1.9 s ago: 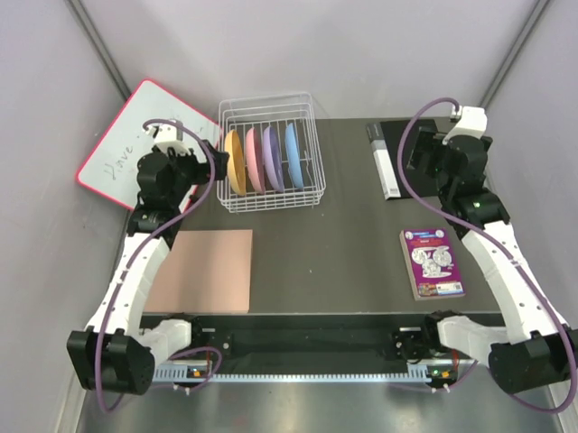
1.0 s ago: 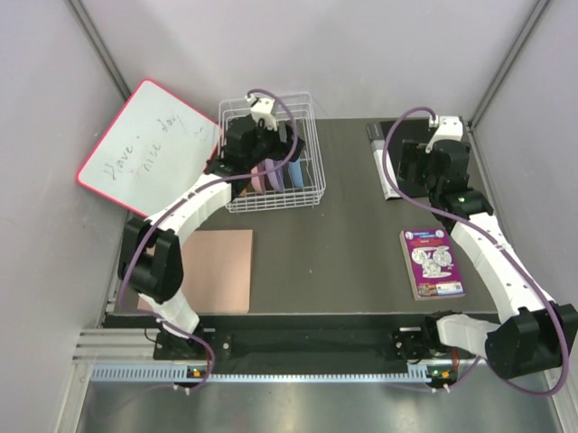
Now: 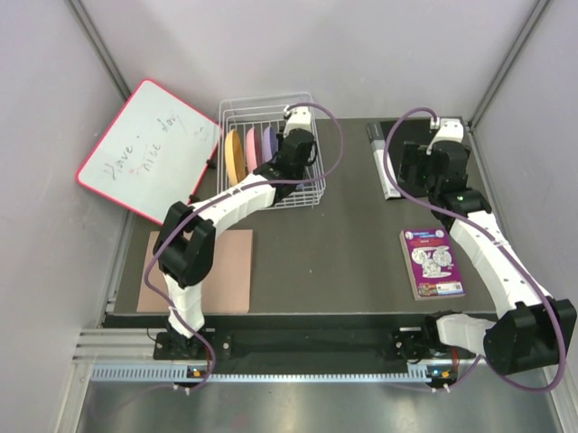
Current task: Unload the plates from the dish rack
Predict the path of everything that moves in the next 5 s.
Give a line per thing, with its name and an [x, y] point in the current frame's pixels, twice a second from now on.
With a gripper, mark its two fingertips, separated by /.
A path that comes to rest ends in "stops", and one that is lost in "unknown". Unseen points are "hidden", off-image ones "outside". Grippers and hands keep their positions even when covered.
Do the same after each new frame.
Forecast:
blue plate: [294, 155] [294, 155] [295, 153] [296, 140] [342, 153] [354, 177] [364, 190] [371, 210] [368, 234] [358, 250] [355, 253]
robot's left gripper: [288, 146]/[296, 146] [291, 147]/[297, 148] [294, 144]/[297, 145] [293, 128]/[296, 129] [303, 133]/[303, 133] [317, 163]/[317, 163] [326, 171]/[326, 171] [286, 169]/[318, 172] [252, 153]/[284, 151] [261, 157]/[291, 157] [263, 159]/[290, 159]
robot's right gripper: [408, 165]/[444, 167] [408, 165]/[444, 168] [407, 166]/[443, 169] [406, 169]/[441, 172] [414, 170]/[446, 178] [388, 182]/[409, 188] [388, 189]/[389, 190] [404, 207]/[405, 208] [396, 236]/[397, 236] [381, 246]/[382, 246] [383, 238]/[397, 242]

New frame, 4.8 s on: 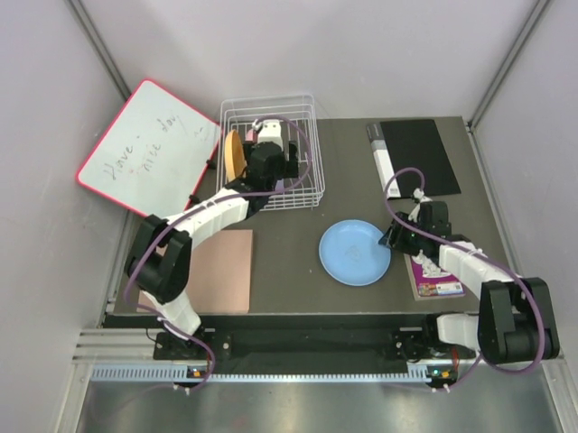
purple plate: [273, 159] [280, 159] [283, 154] [292, 135] [322, 161] [342, 198] [350, 205] [357, 225] [359, 243] [357, 247] [356, 250]
white wire dish rack: [270, 153] [277, 155] [282, 157] stops
robot's left gripper: [262, 159]/[291, 159] [264, 158]/[266, 158] [272, 155]/[274, 156] [263, 130]/[265, 130] [297, 164]/[300, 164] [312, 191]/[314, 192] [311, 191]/[323, 193] [276, 177]/[308, 182] [252, 170]/[285, 173] [244, 168]/[276, 169] [248, 163]/[269, 164]
robot's right gripper: [380, 241]/[393, 245] [390, 232]/[406, 236] [390, 233]/[411, 239] [385, 222]/[410, 227] [372, 197]/[392, 199] [366, 191]/[383, 194] [372, 195]/[372, 195] [393, 225]/[394, 225] [389, 241]/[390, 241] [378, 241]/[396, 246] [388, 226]/[411, 232]

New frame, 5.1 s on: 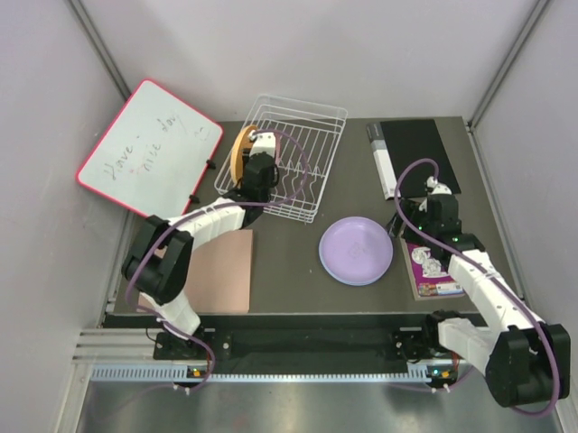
pink plate: [264, 161] [266, 158] [256, 134] [298, 156] [328, 194] [340, 203] [353, 221] [360, 241] [359, 248] stops
robot's left gripper: [253, 164]/[264, 165] [251, 162]/[254, 163] [244, 150]/[247, 150] [268, 146]/[272, 146] [302, 193]/[306, 193] [315, 200]/[317, 200] [278, 184]/[306, 190] [226, 163]/[260, 165] [206, 162]/[237, 161] [224, 153]/[225, 153] [224, 147]/[228, 147]
robot's right gripper: [388, 226]/[411, 233] [387, 228]/[411, 234] [387, 225]/[413, 232] [382, 218]/[406, 223] [368, 200]/[388, 202] [369, 200]/[370, 200] [388, 221]/[389, 221] [389, 245]/[389, 246] [386, 229]/[403, 233] [389, 216]/[409, 221] [387, 216]/[413, 222]

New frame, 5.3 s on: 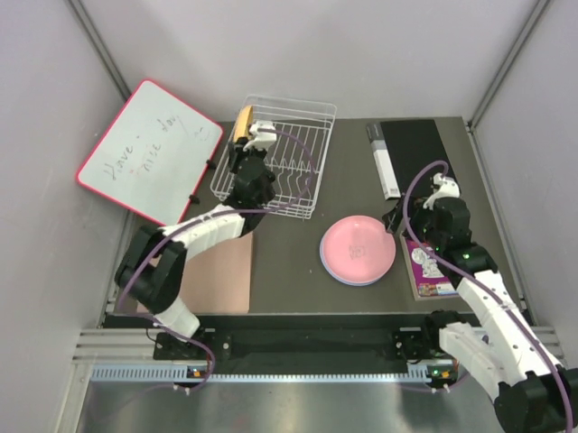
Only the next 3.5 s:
yellow plate: [242, 137] [301, 161] [330, 205] [341, 218] [362, 239] [362, 246] [368, 248] [368, 248]
robot's left gripper: [231, 142]/[235, 142] [285, 174]/[288, 174] [307, 199]/[310, 199] [299, 202]/[319, 204] [226, 212]/[258, 210] [210, 216]/[243, 212] [211, 223]/[243, 218] [205, 219]/[238, 212]
robot's right gripper: [384, 216]/[412, 221] [364, 200]/[386, 203] [358, 200]/[371, 202] [374, 214]/[375, 214] [394, 240]/[394, 240] [387, 244]/[391, 245] [385, 234]/[408, 239] [403, 210]/[432, 217]

